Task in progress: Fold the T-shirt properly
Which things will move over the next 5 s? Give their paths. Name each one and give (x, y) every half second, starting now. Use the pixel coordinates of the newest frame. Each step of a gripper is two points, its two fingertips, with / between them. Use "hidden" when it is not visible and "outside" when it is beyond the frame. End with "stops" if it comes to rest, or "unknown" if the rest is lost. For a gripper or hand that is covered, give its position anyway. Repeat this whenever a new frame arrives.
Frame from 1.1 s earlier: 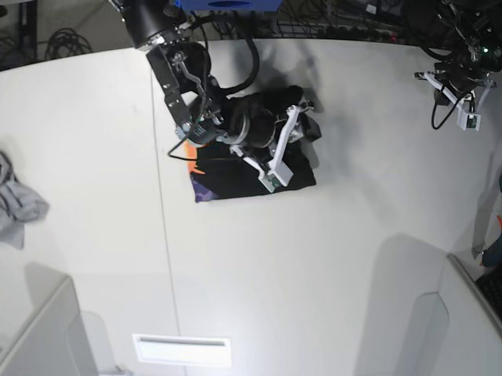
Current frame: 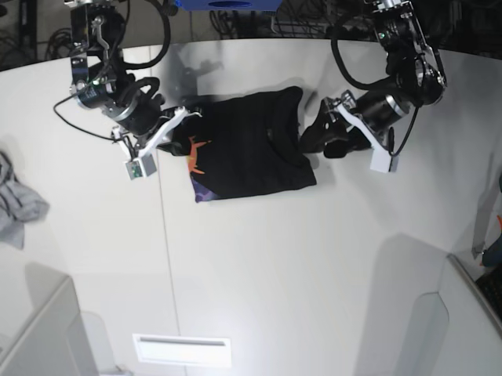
black T-shirt with orange and purple print: (249, 146) (249, 146) (249, 146) (249, 146) (249, 145) (245, 144) (241, 142) (237, 136) (233, 116) (244, 118) (245, 125)
robot's left gripper: (326, 155)/(306, 149) (319, 148)/(319, 148) (318, 144)/(313, 143) (313, 153)/(296, 152) (300, 152)/(300, 152) (319, 151)/(295, 152) (287, 154)/(262, 162) (268, 151)/(263, 152) (261, 161)/(258, 154) (248, 158)/(250, 151) (222, 162)/(224, 155)
robot's right gripper: (185, 159)/(185, 159) (181, 158)/(181, 158) (181, 161)/(181, 161) (181, 161)/(181, 161) (190, 158)/(190, 158) (190, 157)/(190, 157) (190, 155)/(190, 155) (143, 154)/(143, 154) (103, 140)/(103, 140) (109, 125)/(109, 125) (116, 123)/(116, 123)

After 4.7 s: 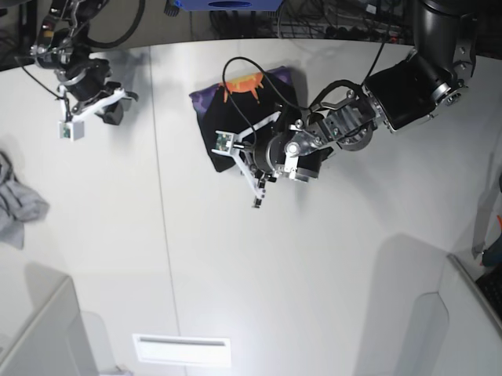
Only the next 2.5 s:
black T-shirt with orange and purple print: (251, 121) (240, 128) (236, 134) (236, 138) stops
robot's left gripper: (245, 159)/(247, 152) (222, 164)/(223, 158) (222, 165)/(224, 158) (216, 221)/(222, 171) (318, 204)/(318, 204) (389, 37)/(389, 36)
robot's right gripper: (113, 127)/(113, 127) (121, 114)/(121, 114) (122, 116)/(121, 116) (123, 115)/(123, 115) (99, 94)/(99, 94) outside

